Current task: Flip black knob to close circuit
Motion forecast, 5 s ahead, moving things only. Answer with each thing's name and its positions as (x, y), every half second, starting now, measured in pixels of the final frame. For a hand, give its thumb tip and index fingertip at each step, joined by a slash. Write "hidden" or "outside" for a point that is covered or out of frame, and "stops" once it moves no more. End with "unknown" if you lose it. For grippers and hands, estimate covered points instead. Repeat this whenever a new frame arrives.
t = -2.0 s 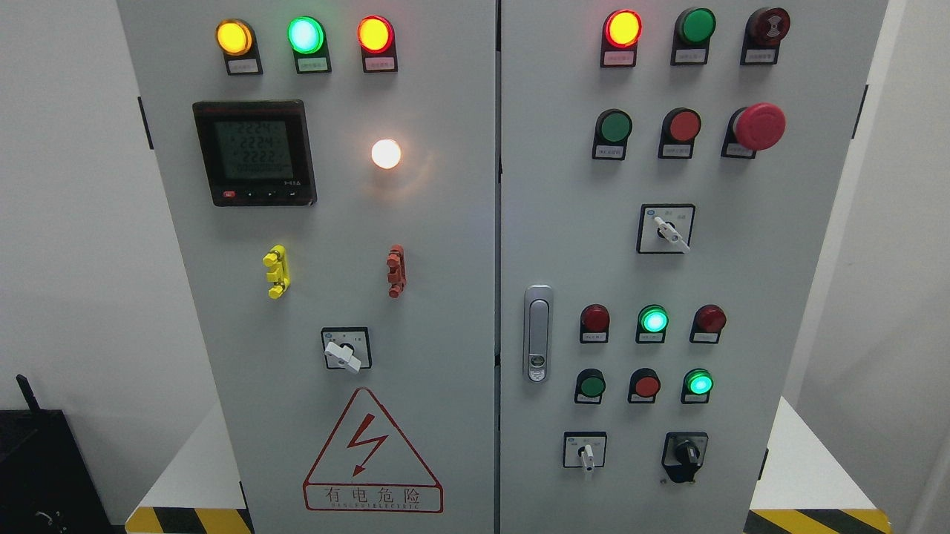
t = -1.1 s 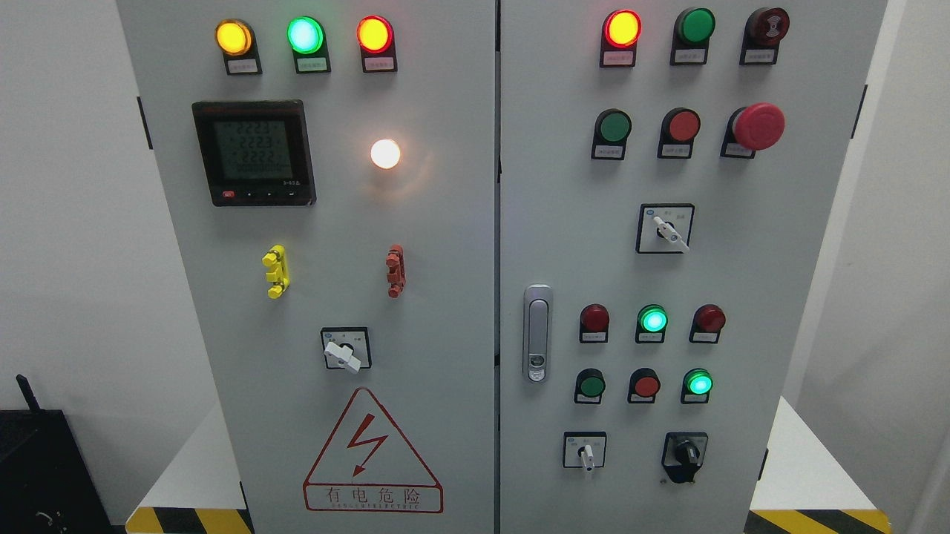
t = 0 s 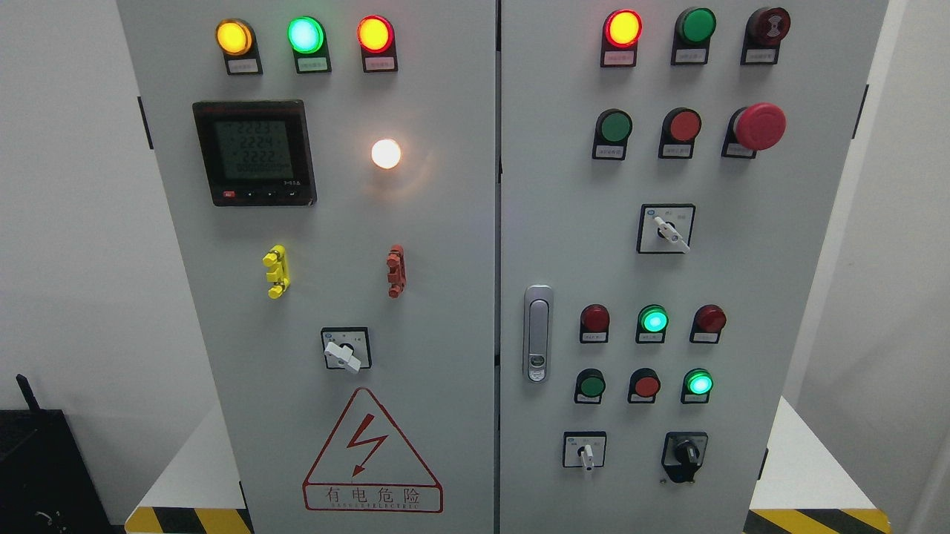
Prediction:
right robot hand: outside outside outside outside outside outside (672, 498)/(730, 485) (674, 494)/(732, 482) (676, 486)/(735, 477) (678, 478)/(738, 472) (677, 477)/(737, 470)

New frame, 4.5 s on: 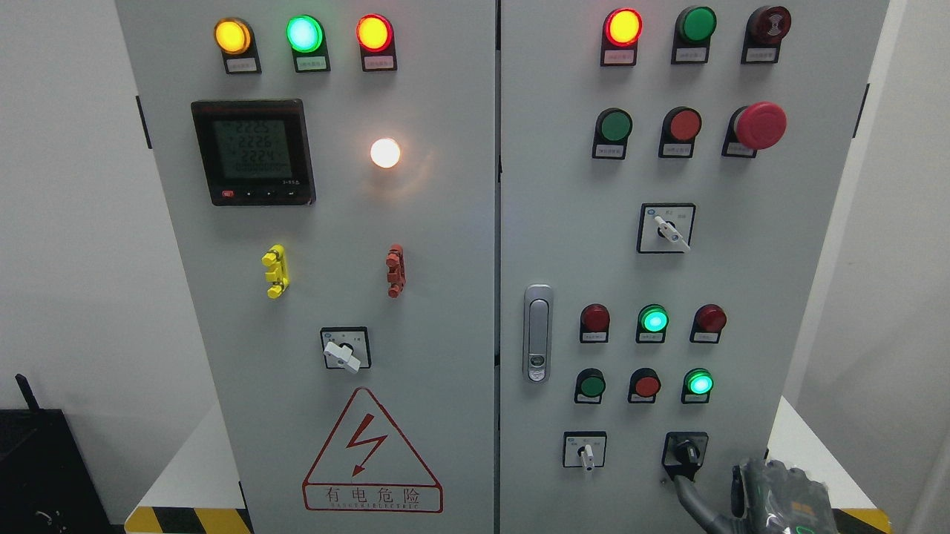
right robot hand: (678, 478)/(738, 472) (677, 477)/(737, 470) (676, 476)/(737, 469) (675, 475)/(736, 467) (680, 475)/(742, 467) (684, 473)/(746, 464) (687, 471)/(748, 462) (693, 475)/(755, 463) (696, 475)/(758, 464) (688, 483)/(749, 476) (670, 504)/(725, 500)

